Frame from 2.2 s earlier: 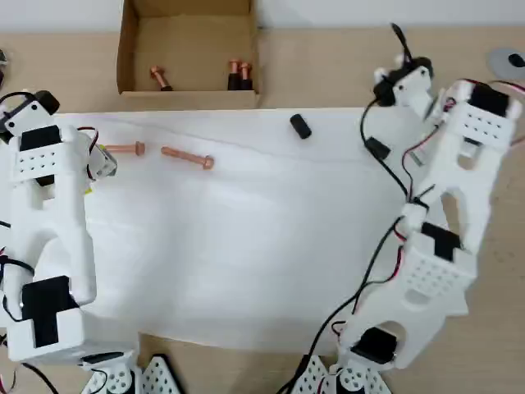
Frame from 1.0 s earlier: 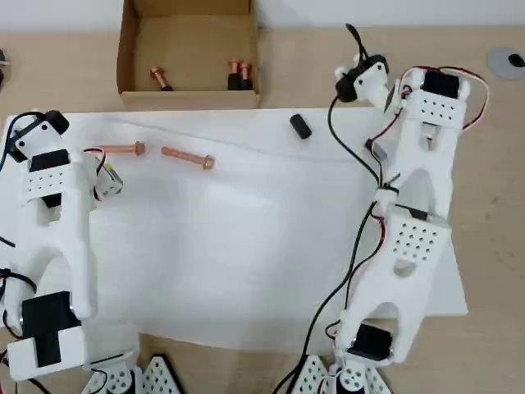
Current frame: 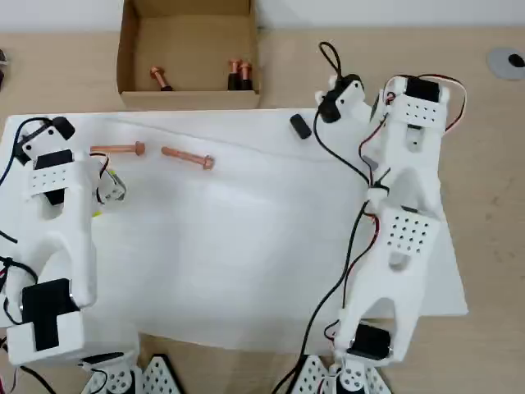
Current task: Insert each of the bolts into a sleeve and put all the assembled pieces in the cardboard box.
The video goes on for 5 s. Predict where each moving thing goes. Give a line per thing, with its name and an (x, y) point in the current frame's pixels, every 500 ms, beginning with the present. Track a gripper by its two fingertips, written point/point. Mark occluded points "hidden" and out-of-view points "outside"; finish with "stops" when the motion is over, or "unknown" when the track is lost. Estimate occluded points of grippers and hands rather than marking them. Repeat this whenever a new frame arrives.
left gripper: (87, 218)/(94, 215) (87, 218)/(94, 215) (87, 218)/(94, 215) (87, 218)/(94, 215) (87, 218)/(94, 215) (87, 218)/(94, 215) (87, 218)/(94, 215) (87, 218)/(94, 215) (87, 218)/(94, 215) (84, 212)/(91, 210) (71, 183)/(78, 181)
right gripper: (372, 164)/(391, 145) (372, 163)/(392, 143) (372, 159)/(391, 141) (371, 156)/(390, 139) (371, 156)/(389, 140) (371, 155)/(387, 140) (371, 155)/(385, 141) (372, 155)/(383, 143) (373, 150)/(385, 138) (381, 129)/(393, 119) (399, 107)/(412, 98)

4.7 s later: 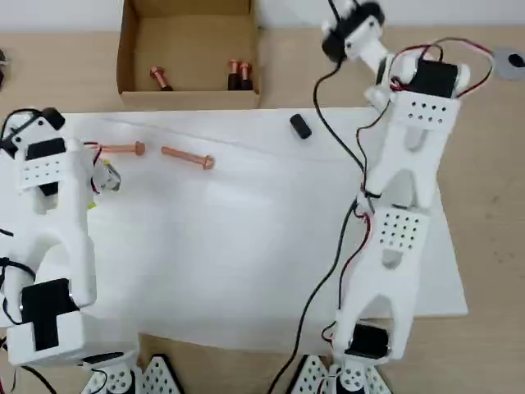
left gripper: (83, 209)/(89, 206) (64, 167)/(71, 164) (87, 153)/(94, 153) (109, 150)/(116, 154) (124, 145)/(131, 151) (132, 134)/(138, 139) (139, 123)/(145, 128) (135, 138)/(141, 145) (130, 154)/(136, 171) (126, 145)/(130, 158) (125, 141)/(132, 170)
right gripper: (386, 117)/(398, 108) (407, 100)/(422, 92) (409, 155)/(425, 150) (395, 198)/(411, 192) (384, 219)/(399, 211) (381, 221)/(395, 213) (377, 223)/(391, 214) (377, 223)/(390, 214) (375, 226)/(389, 216) stops

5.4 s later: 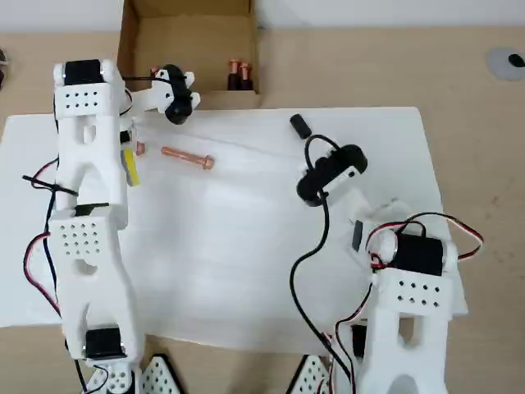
copper bolt: (118, 149) (118, 149) (119, 144) (119, 146) (120, 148) (124, 139) (111, 100) (81, 63) (48, 39) (111, 153) (132, 215)
black sleeve: hidden hidden hidden hidden hidden hidden hidden hidden hidden (380, 133) (378, 164)
left gripper: (125, 140)/(135, 185) (126, 139)/(135, 178) (121, 139)/(125, 157) (119, 142)/(121, 152) (120, 144)/(123, 155) (126, 135)/(129, 145) (113, 97)/(119, 107) (77, 60)/(86, 64) (35, 34)/(46, 28) (102, 149)/(114, 141) (126, 213)/(138, 206)
right gripper: (372, 229)/(386, 219) (372, 229)/(386, 219) (372, 230)/(386, 220) (372, 233)/(386, 223) (372, 230)/(386, 220) (373, 217)/(387, 207) (374, 211)/(388, 201) (380, 180)/(395, 171) (390, 128)/(407, 122) (376, 136)/(394, 131) (370, 169)/(389, 166)

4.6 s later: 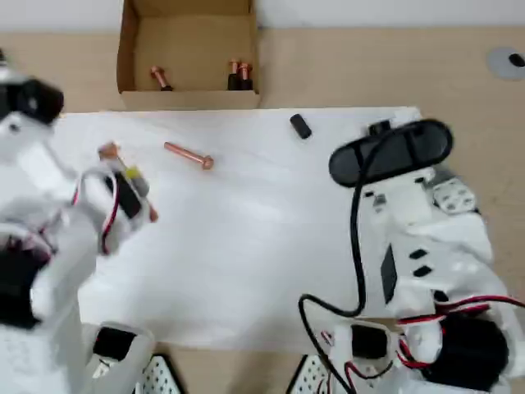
copper bolt: (129, 182) (133, 223) (142, 198) (152, 172) (174, 161) (217, 170) (208, 162) (208, 160) (226, 171) (219, 166) (191, 154)
black sleeve: (380, 133) (378, 172) (342, 170) (306, 169) (283, 172) (249, 191) (241, 194) stops
left gripper: (121, 179)/(133, 171) (127, 222)/(139, 215) (135, 196)/(148, 190) (143, 171)/(157, 165) (167, 157)/(183, 152) (206, 164)/(222, 165) (199, 157)/(214, 158) (199, 157)/(215, 157) (216, 166)/(231, 167) (210, 162)/(225, 163) (182, 150)/(199, 149)
right gripper: (372, 140)/(390, 135) (369, 176)/(388, 174) (333, 172)/(352, 168) (297, 169)/(316, 162) (274, 172)/(293, 164) (240, 194)/(257, 181) (232, 198)/(249, 185) stops

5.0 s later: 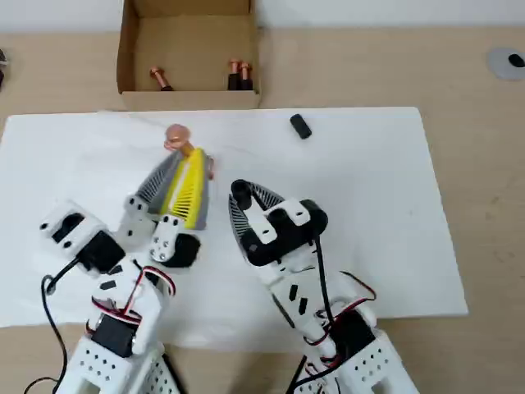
copper bolt: (191, 154) (225, 167) (218, 165) (213, 163) (212, 165) (214, 165) (208, 160) (214, 164) (213, 167) (222, 174) (225, 173)
left gripper: (182, 150)/(199, 149) (214, 163)/(231, 165) (209, 161)/(225, 162) (204, 160)/(219, 160) (204, 161)/(218, 162) (206, 160)/(221, 162) (199, 156)/(216, 157) (204, 160)/(221, 160) (202, 164)/(222, 163) (210, 172)/(230, 172) (212, 171)/(233, 171)
right gripper: (231, 198)/(249, 185) (232, 198)/(249, 185) (232, 198)/(249, 185) (231, 198)/(249, 185) (231, 197)/(249, 184) (231, 194)/(249, 181) (231, 194)/(249, 181) (231, 194)/(249, 179) (231, 193)/(249, 173) stops

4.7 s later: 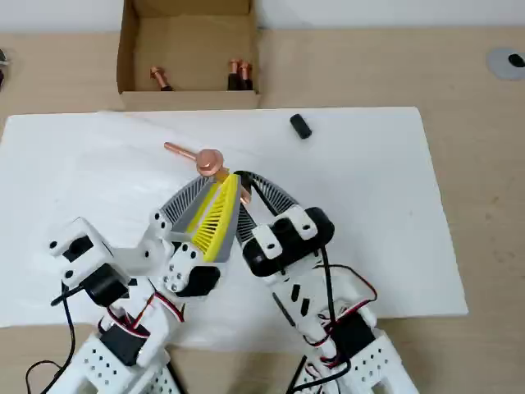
copper bolt: (226, 177) (224, 171) (223, 164) (232, 167) (218, 159) (222, 160) (230, 164) (229, 163) (218, 157) (226, 161) (228, 161)
left gripper: (212, 175)/(234, 176) (212, 168)/(233, 168) (212, 161)/(232, 161) (221, 162)/(239, 163) (208, 158)/(227, 157) (211, 158)/(230, 158) (220, 159)/(238, 161) (219, 158)/(237, 160) (208, 154)/(226, 155) (215, 157)/(233, 159) (217, 157)/(235, 159)

